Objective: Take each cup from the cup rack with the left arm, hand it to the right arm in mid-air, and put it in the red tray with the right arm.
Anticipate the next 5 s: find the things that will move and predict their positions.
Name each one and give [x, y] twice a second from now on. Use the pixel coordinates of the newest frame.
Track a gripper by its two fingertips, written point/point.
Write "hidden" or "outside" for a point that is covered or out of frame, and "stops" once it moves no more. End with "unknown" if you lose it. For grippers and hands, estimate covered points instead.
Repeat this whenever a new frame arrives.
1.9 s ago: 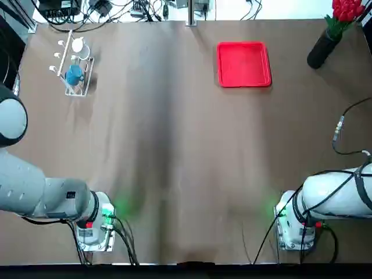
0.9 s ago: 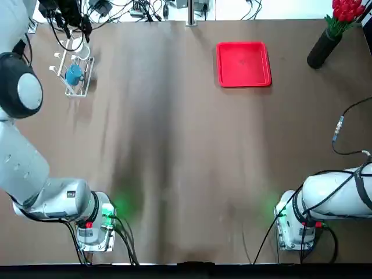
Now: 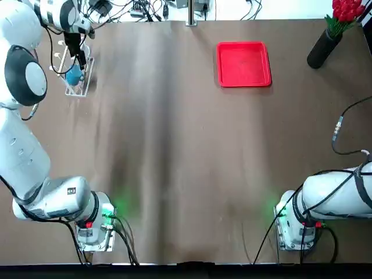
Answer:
blue cup: [74, 75] [73, 75] [73, 75] [73, 74] [73, 72] [74, 63] [79, 50] [95, 46] [124, 51] [154, 51] [183, 38]
left gripper: [74, 59]/[83, 69] [73, 68]/[80, 78] [74, 70]/[80, 79] [74, 70]/[80, 78] [74, 68]/[80, 77] [75, 58]/[81, 67] [78, 45]/[85, 54] [92, 39]/[100, 47] [119, 44]/[128, 47] [146, 47]/[158, 43] [175, 41]/[185, 27]
right gripper: outside [315, 2]/[335, 3] [311, 4]/[332, 6] [303, 7]/[324, 8] [295, 10]/[314, 11] [282, 12]/[300, 16] [265, 14]/[281, 20] [251, 14]/[265, 24] [240, 10]/[251, 25] [231, 5]/[239, 24] [227, 1]/[232, 22]

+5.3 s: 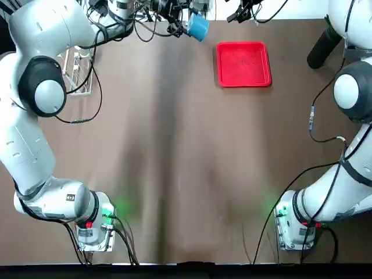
blue cup: [198, 27] [202, 12] [203, 8] [203, 7] [203, 7] [204, 8] [208, 12] [221, 25] [239, 44] [252, 50] [260, 57]
left gripper: [189, 35]/[197, 15] [195, 22]/[199, 2] [197, 19]/[199, 0] [197, 18]/[199, 0] [197, 18]/[199, 0] [196, 18]/[199, 0] [192, 20]/[195, 0] [174, 27]/[181, 10] [147, 38]/[160, 26] [114, 30]/[129, 27] [87, 27]/[99, 31]
right gripper: [226, 1]/[228, 21] [223, 0]/[225, 17] [223, 0]/[224, 7] [216, 0]/[216, 6] [211, 0]/[212, 4] [209, 0]/[210, 3] [211, 1]/[212, 4] [222, 16]/[224, 21] [239, 40]/[242, 47] [251, 47]/[255, 52] [257, 54]/[261, 58]

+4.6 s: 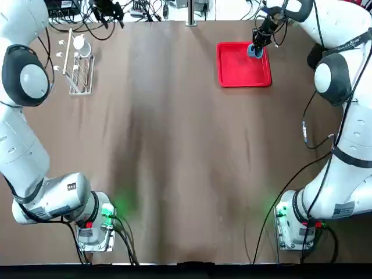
blue cup: [255, 51] [261, 58] [260, 66] stops
white cup: [82, 47] [82, 47] [82, 47] [82, 47] [82, 47] [82, 47] [82, 47] [82, 45] [74, 30] [87, 29] [110, 28]
left gripper: [107, 28]/[123, 27] [83, 27]/[95, 33] [80, 36]/[88, 45] [76, 34]/[82, 42] [78, 40]/[84, 48] [79, 43]/[84, 51] [80, 44]/[83, 52] [79, 42]/[82, 50] [72, 27]/[74, 35] [85, 25]/[88, 32] [108, 22]/[111, 29]
right gripper: [254, 49]/[257, 53] [258, 56]/[261, 60] [257, 63]/[260, 67] [254, 60]/[265, 61] [251, 54]/[265, 56] [253, 42]/[269, 44] [260, 20]/[277, 23] [259, 12]/[278, 14] [256, 14]/[274, 16] [254, 15]/[273, 17] [248, 14]/[265, 19]

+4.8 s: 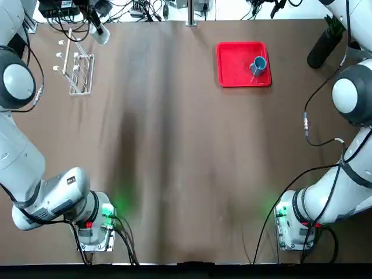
white cup: [99, 33] [127, 21] [155, 9] [173, 4] [185, 3] [197, 3] [198, 3] [199, 3] [199, 2] [202, 8] [205, 14]
left gripper: [98, 26]/[101, 34] [124, 15]/[127, 23] [151, 4]/[152, 11] [169, 0]/[169, 7] [181, 0]/[181, 7] [193, 0]/[192, 7] [194, 0]/[193, 7] [194, 0]/[193, 7] [194, 0]/[193, 7] [187, 0]/[187, 6] [181, 0]/[182, 5]
right gripper: [253, 15]/[272, 17] [239, 11]/[256, 20] [225, 8]/[239, 23] [219, 5]/[231, 19] [219, 3]/[227, 11] [220, 0]/[224, 2] [215, 0]/[219, 1] [210, 0]/[213, 1] [205, 0]/[208, 0] [206, 2]/[209, 4] [207, 3]/[211, 7]

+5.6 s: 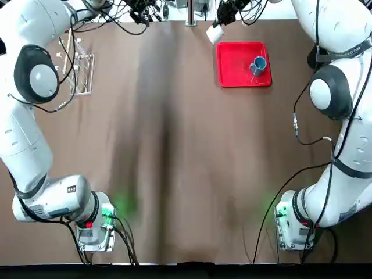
white cup: [215, 33] [225, 36] [232, 35] [234, 35] [237, 41] [238, 52] [237, 60] stops
left gripper: [148, 26]/[160, 17] [114, 18]/[129, 11] outside outside outside outside outside outside outside outside outside
right gripper: [214, 24]/[219, 27] [224, 34]/[227, 31] [232, 37]/[235, 33] [236, 39]/[238, 35] [239, 45]/[241, 41] [240, 56]/[242, 52] [239, 63]/[240, 59] [238, 67]/[236, 57] [246, 56]/[241, 42] [260, 34]/[256, 21] [274, 12]/[271, 0]

